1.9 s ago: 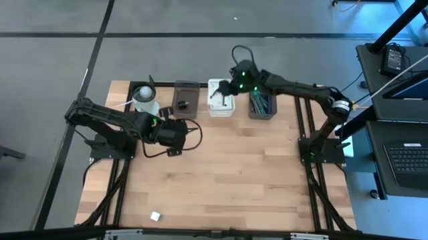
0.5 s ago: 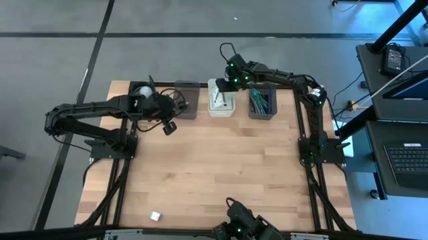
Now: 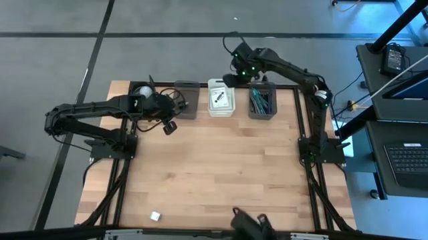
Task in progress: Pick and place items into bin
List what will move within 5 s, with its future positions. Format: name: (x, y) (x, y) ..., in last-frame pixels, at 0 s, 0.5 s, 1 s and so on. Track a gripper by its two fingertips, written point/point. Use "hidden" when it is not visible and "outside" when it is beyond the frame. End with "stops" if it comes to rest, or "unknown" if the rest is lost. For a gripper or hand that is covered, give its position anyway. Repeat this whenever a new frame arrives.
robot's left gripper: (175, 112)/(176, 114) (177, 119)/(178, 121) (190, 131)/(192, 133) (182, 146)/(186, 149) (156, 158)/(168, 163) (149, 173)/(153, 186) (162, 196)/(157, 211) (163, 214)/(155, 227) (163, 213)/(156, 226) (160, 214)/(154, 225) (159, 215)/(156, 222)
robot's right gripper: (230, 87)/(235, 85) (246, 114)/(250, 111) (264, 149)/(269, 146) (268, 161)/(272, 157) (268, 162)/(272, 158) (268, 162)/(272, 158) (266, 161)/(270, 158) stops

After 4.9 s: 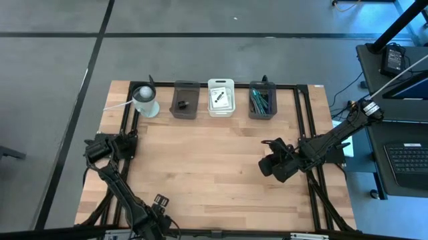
robot's left gripper: (159, 216)/(155, 222) (175, 199)/(174, 206) (191, 123)/(195, 128) (188, 89)/(192, 92) (186, 93)/(191, 96) (186, 94)/(191, 97) (185, 93)/(191, 98) (189, 80)/(194, 84) (199, 113)/(199, 113) (191, 147)/(191, 147) (189, 144)/(189, 144)
robot's right gripper: (263, 160)/(267, 158) (262, 161)/(265, 158) (261, 161)/(264, 158) (259, 156)/(263, 154) (257, 148)/(262, 146) (257, 146)/(262, 145) (257, 146)/(262, 145) (264, 145)/(268, 142) (260, 143)/(260, 142) (253, 147)/(253, 147) (255, 144)/(255, 144)

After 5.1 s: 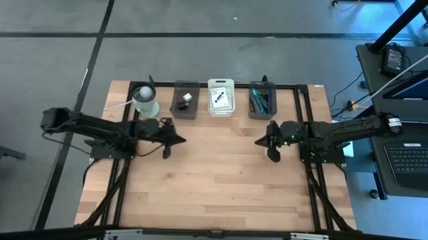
robot's left gripper: (187, 142)/(187, 142) (177, 141)/(177, 141) (172, 143)/(172, 143) (170, 139)/(170, 139) stops
robot's right gripper: (255, 144)/(255, 144) (255, 140)/(255, 140) (254, 139)/(254, 139) (253, 138)/(253, 138) (251, 137)/(251, 137) (252, 139)/(252, 139) (265, 139)/(265, 139) (271, 139)/(271, 139) (269, 141)/(269, 140) stops

